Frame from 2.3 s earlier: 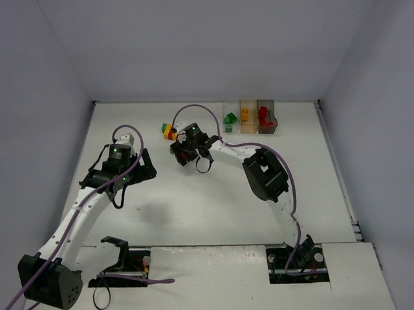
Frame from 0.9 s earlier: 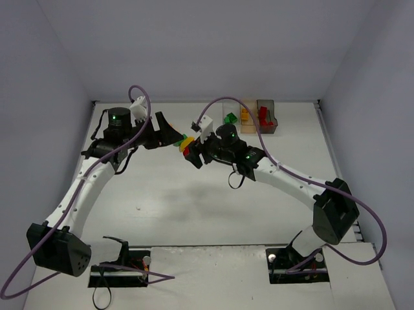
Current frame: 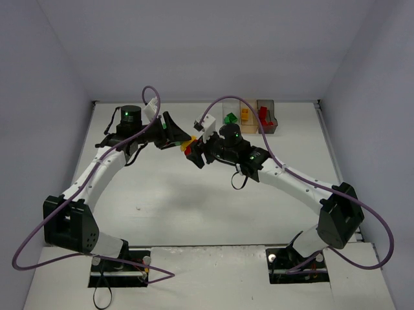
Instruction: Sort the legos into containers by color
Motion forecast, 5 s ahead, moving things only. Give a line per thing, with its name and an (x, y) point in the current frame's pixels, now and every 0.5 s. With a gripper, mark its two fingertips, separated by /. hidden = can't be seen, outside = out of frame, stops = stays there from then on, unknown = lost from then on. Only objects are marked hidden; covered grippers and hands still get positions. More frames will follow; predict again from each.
rounded red lego: (190, 150) (190, 151) (190, 151) (190, 152) (201, 156) (229, 143) (264, 122) stops
curved yellow lego: (188, 143) (188, 143) (188, 143) (189, 144) (186, 143) (181, 149) (175, 158) (175, 159) (178, 152) (181, 146) (181, 145)
long green lego: (182, 140) (183, 139) (183, 139) (184, 139) (181, 139) (176, 145) (170, 153) (171, 154) (174, 147) (176, 141) (177, 139)
robot's left gripper: (184, 142)/(189, 139) (185, 142)/(187, 140) (183, 145)/(189, 141) (185, 144)/(188, 143) (183, 143)/(186, 142) (178, 152)/(181, 151) (171, 158)/(175, 157) (172, 159)/(175, 158) (175, 151)/(178, 150) (178, 145)/(181, 144) (179, 143)/(182, 142)
robot's right gripper: (189, 156)/(198, 146) (189, 157)/(198, 147) (189, 157)/(198, 147) (189, 158)/(198, 148) (199, 166)/(208, 156) (246, 117)/(259, 116) (259, 119)/(271, 121) (257, 117)/(273, 120) (224, 115)/(241, 111) (187, 147)/(202, 131) (179, 151)/(192, 134)

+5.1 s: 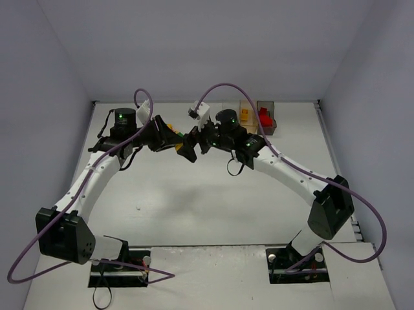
curved yellow lego: (181, 145) (181, 143) (181, 143) (181, 144) (182, 145) (182, 145) (194, 144) (220, 135) (243, 123) (246, 124) (248, 127)
long green lego: (177, 138) (177, 138) (177, 138) (177, 139) (177, 140) (178, 142) (177, 140) (174, 140) (171, 148) (169, 152) (169, 152)
robot's left gripper: (179, 143)/(182, 141) (180, 143)/(182, 141) (180, 143)/(183, 141) (177, 145)/(183, 141) (176, 141)/(181, 138) (177, 140)/(180, 138) (178, 141)/(181, 140) (173, 137)/(176, 135) (166, 150)/(170, 149) stops
robot's right gripper: (179, 152)/(192, 135) (180, 150)/(187, 139) (179, 149)/(187, 139) (180, 150)/(187, 140) (180, 151)/(188, 141) (181, 152)/(188, 142) (186, 153)/(194, 142) (211, 144)/(221, 137) (247, 119)/(257, 114) (245, 122)/(256, 117) (240, 121)/(254, 115)

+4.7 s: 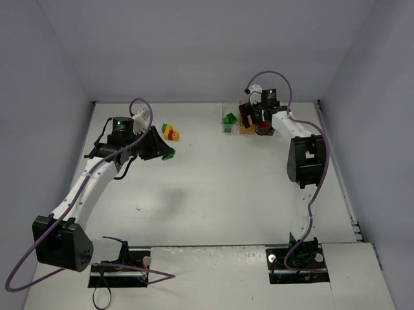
long green lego: (168, 154) (171, 150) (176, 142) (179, 137) hidden hidden hidden (230, 118) stops
robot's left gripper: (167, 152)/(170, 151) (169, 149)/(172, 147) (175, 140)/(178, 138) (177, 135)/(180, 133) (179, 133)/(181, 131) (181, 133)/(183, 130) (176, 134)/(183, 127) (151, 153)/(163, 146) (140, 163)/(154, 156) (146, 150)/(160, 143) (153, 138)/(166, 132)
robot's right gripper: (244, 123)/(257, 117) (221, 119)/(235, 110) (181, 143)/(192, 128) (177, 147)/(187, 133) (174, 143)/(183, 129) (175, 138)/(181, 131) (185, 144)/(191, 137) (221, 119)/(229, 115) (226, 119)/(235, 115) (225, 118)/(238, 112) (226, 119)/(241, 114)

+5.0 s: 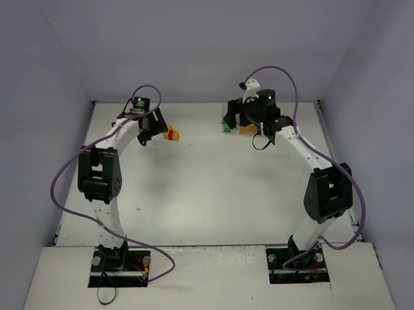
long yellow lego: (168, 131) (167, 131) (165, 133) (165, 136) (165, 139) (166, 141) (167, 144) (171, 149) (170, 157) (170, 166) (176, 174)
small red lego: (171, 134) (170, 134) (169, 136) (169, 139) (169, 141) (171, 143) (171, 147) (175, 151) (184, 153) (194, 156) (197, 154)
robot's left gripper: (153, 138)/(166, 132) (160, 133)/(173, 128) (164, 133)/(170, 131) (165, 126)/(170, 125) (166, 136)/(171, 135) (169, 139)/(174, 138) (168, 142)/(173, 141) (172, 146)/(177, 145) (165, 143)/(170, 142) (171, 166)/(177, 165) (170, 166)/(183, 164)
robot's right gripper: (226, 119)/(241, 114) (227, 139)/(242, 134) (222, 147)/(236, 141) (196, 150)/(207, 139) (178, 153)/(188, 139) (173, 154)/(180, 144) (175, 155)/(179, 150) (180, 159)/(184, 154) (187, 161)/(191, 155) (198, 164)/(202, 159) (201, 164)/(206, 159)

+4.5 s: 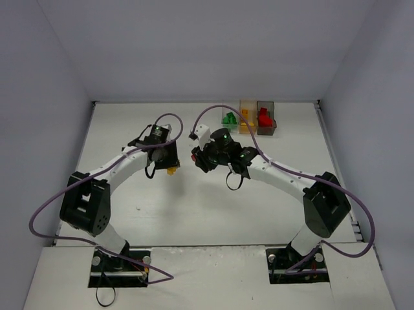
long yellow lego: (171, 168) (176, 174) (180, 179) stops
small red lego: (195, 157) (197, 154) (200, 151) (201, 149) (201, 149) (199, 149) (191, 143) (178, 140) (174, 148) (173, 152) (177, 152)
yellow lego with printed face: hidden hidden (203, 154) (204, 153) (204, 153) (203, 153) (209, 150) hidden (244, 118) (245, 119) hidden
robot's left gripper: (171, 166)/(177, 165) (170, 166)/(183, 164) (168, 137)/(180, 136) (194, 145)/(199, 144) (199, 148)/(203, 147) (201, 149)/(203, 148) (184, 132)/(185, 132) (178, 137)/(180, 136) (171, 148)/(174, 147) (171, 146)/(173, 146) (176, 149)/(178, 152)
robot's right gripper: (198, 164)/(202, 159) (201, 164)/(206, 159) (202, 158)/(206, 152) (202, 157)/(206, 151) (202, 157)/(206, 151) (202, 157)/(206, 151) (208, 160)/(212, 155) (233, 125)/(239, 123) (240, 117)/(249, 117) (236, 116)/(245, 116) (198, 128)/(207, 127)

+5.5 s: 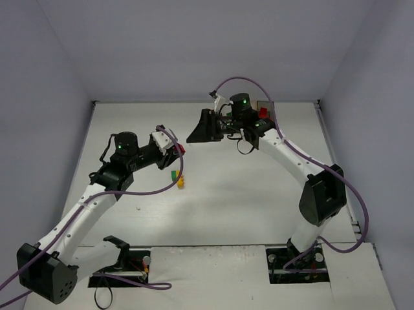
small red lego: (180, 150) (184, 149) (186, 148) (189, 146) (205, 137) (243, 119) (267, 110) (268, 111) hidden hidden (268, 110)
robot's left gripper: (179, 147)/(181, 150) (183, 146)/(185, 149) (185, 144)/(187, 148) (185, 143)/(188, 148) (184, 141)/(190, 150) (177, 149)/(185, 156) (165, 157)/(178, 162) (156, 162)/(170, 162) (160, 166)/(173, 162) (144, 166)/(157, 160) (139, 172)/(153, 167)
robot's right gripper: (187, 142)/(194, 142) (184, 146)/(189, 145) (184, 147)/(188, 147) (189, 146)/(189, 146) (204, 136)/(204, 136) (251, 114)/(251, 114) (270, 110)/(270, 110) (266, 105)/(272, 107) (241, 113)/(250, 113) (188, 165)/(201, 161) (175, 180)/(188, 176)

